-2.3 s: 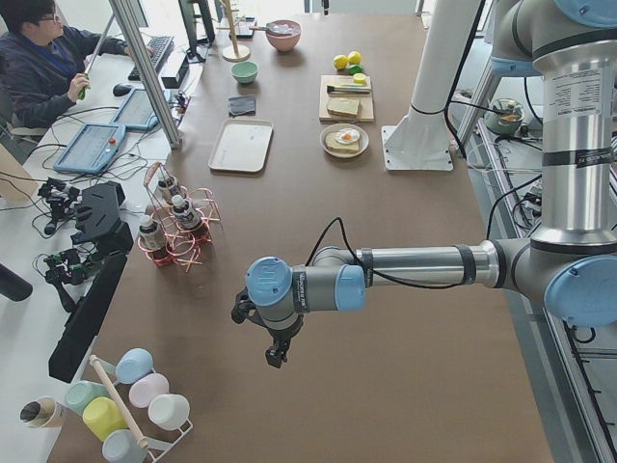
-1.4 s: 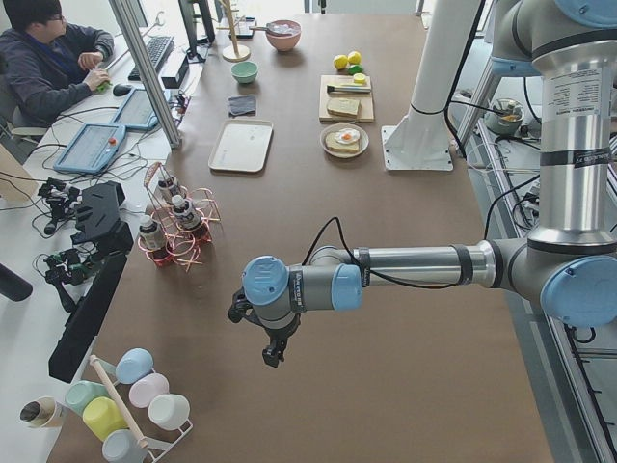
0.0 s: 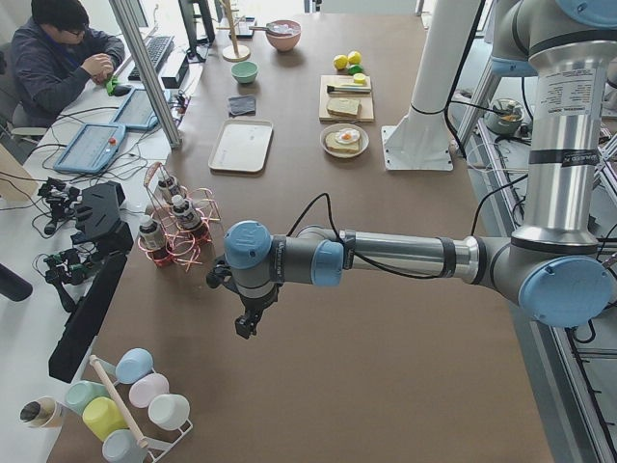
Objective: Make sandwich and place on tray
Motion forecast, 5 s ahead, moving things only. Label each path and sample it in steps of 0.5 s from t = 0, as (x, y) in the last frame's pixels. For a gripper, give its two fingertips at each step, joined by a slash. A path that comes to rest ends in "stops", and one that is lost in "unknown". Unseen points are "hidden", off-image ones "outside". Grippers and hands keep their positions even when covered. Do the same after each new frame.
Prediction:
robot's left gripper: (252, 330)/(272, 300) (221, 291)/(243, 265) (221, 246)/(241, 222) (253, 209)/(262, 184) (274, 177)/(278, 154) (286, 166)/(289, 144) (288, 165)/(292, 143) stops
robot's right gripper: (318, 11)/(315, 2) (311, 8)/outside (306, 7)/outside (306, 20)/(304, 13) (312, 56)/(314, 50) (335, 84)/(337, 77) (348, 97)/(350, 91) (352, 102)/(353, 97) stops

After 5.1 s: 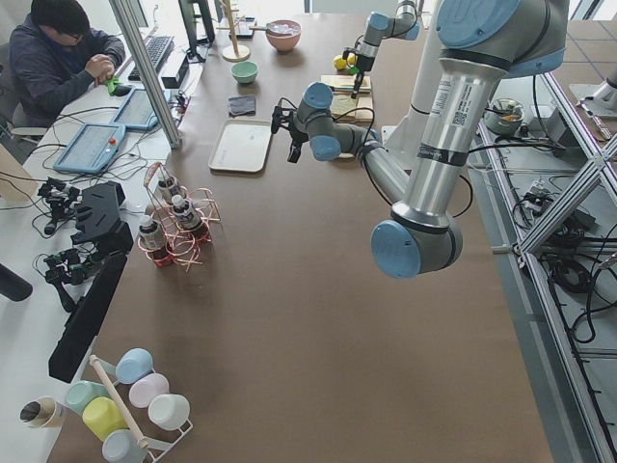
plain bread slice: (343, 105) (343, 110) (343, 114) (343, 119) (343, 125) (343, 127) hidden hidden hidden hidden hidden
robot's left gripper: (290, 161)/(293, 140) (290, 161)/(294, 139) (290, 160)/(294, 139) (290, 160)/(294, 139) (290, 161)/(293, 139) (290, 161)/(294, 139) (290, 159)/(294, 138) (291, 159)/(295, 138) (292, 159)/(296, 138) (299, 158)/(301, 137) (312, 162)/(312, 141)
robot's right gripper: (353, 100)/(354, 99) (352, 92)/(352, 92) (353, 106)/(353, 106) (354, 117)/(354, 117) (353, 120)/(353, 120) (352, 123)/(352, 123) (354, 127)/(354, 127) (354, 128)/(354, 128) (349, 125)/(349, 122) (325, 105)/(325, 97) (302, 74)/(302, 63)

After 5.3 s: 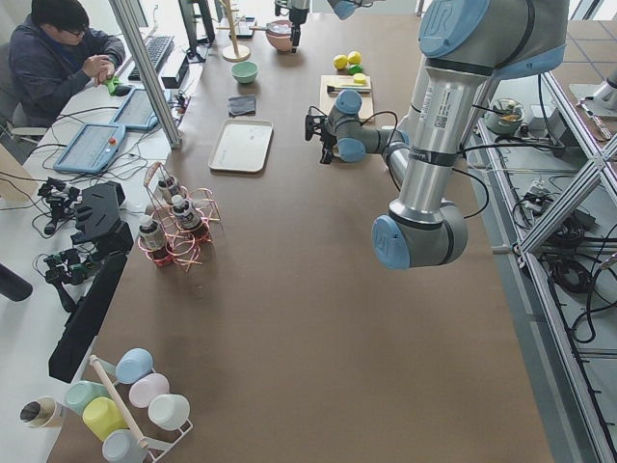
plain bread slice: hidden hidden hidden (340, 134) (337, 131) (334, 128) (321, 124) (295, 123) (268, 125) (256, 129) (243, 133)
round white plate: (344, 141) (344, 141) (344, 141) (343, 140) (340, 137) (337, 134) (325, 129) (298, 129) (271, 131) (259, 135) (247, 139)
bread slice with fried egg: hidden hidden hidden (342, 140) (339, 137) (335, 134) (323, 129) (296, 129) (269, 131) (257, 135) (245, 139)
robot's left gripper: (322, 163)/(322, 143) (340, 162)/(340, 145) (349, 160)/(349, 153) (348, 160)/(347, 153) (345, 160)/(345, 156) (342, 155)/(342, 154) (325, 149)/(325, 148) (301, 147)/(301, 147) (267, 149)/(267, 148) (243, 152)/(243, 151) (239, 151)/(239, 150)
robot's right gripper: (294, 54)/(293, 43) (297, 23)/(294, 12) (305, 15)/(301, 4) (306, 14)/(302, 4) (306, 14)/(302, 4) (309, 15)/(306, 5) (312, 15)/(310, 5) (315, 15)/(313, 4) stops

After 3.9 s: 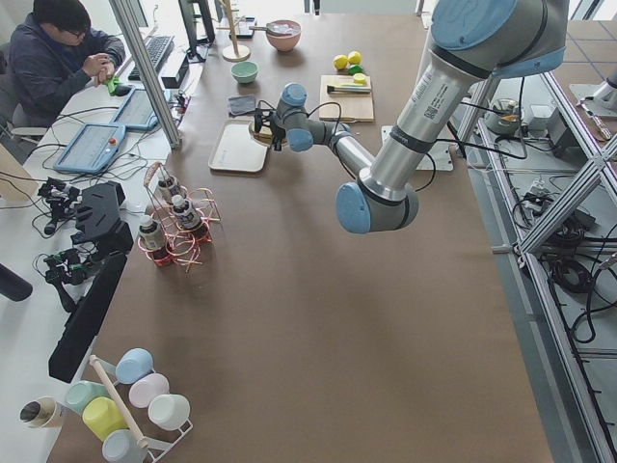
plain bread slice: (270, 124) (258, 128) (246, 132) (237, 135) stops
round white plate: (273, 130) (261, 134) (249, 138) (241, 141) stops
bread slice with fried egg: (271, 130) (259, 134) (247, 138) (239, 141) stops
robot's left gripper: (273, 149)/(273, 148) (246, 151)/(246, 151) (239, 151)/(239, 150) (239, 154)/(241, 142) (246, 156)/(249, 136) (257, 182)/(263, 162) (250, 235)/(261, 212) (249, 307)/(264, 278) (263, 333)/(274, 301) (266, 339)/(276, 306) (273, 344)/(282, 310)

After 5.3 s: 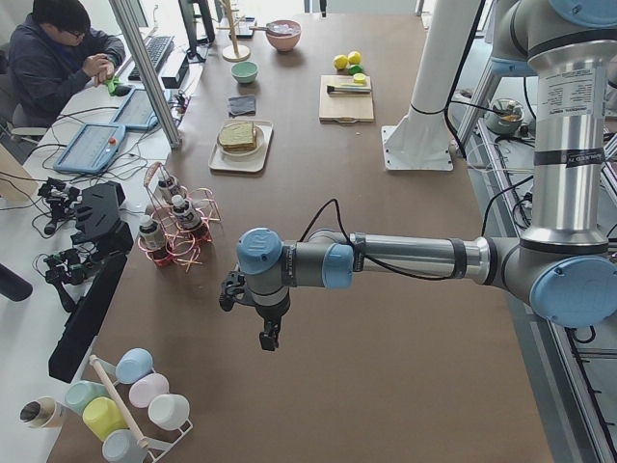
robot's left gripper: (274, 345)/(283, 311) (276, 347)/(285, 314) (280, 348)/(288, 314) (284, 350)/(291, 316) (285, 352)/(291, 318) (287, 354)/(293, 319) stops

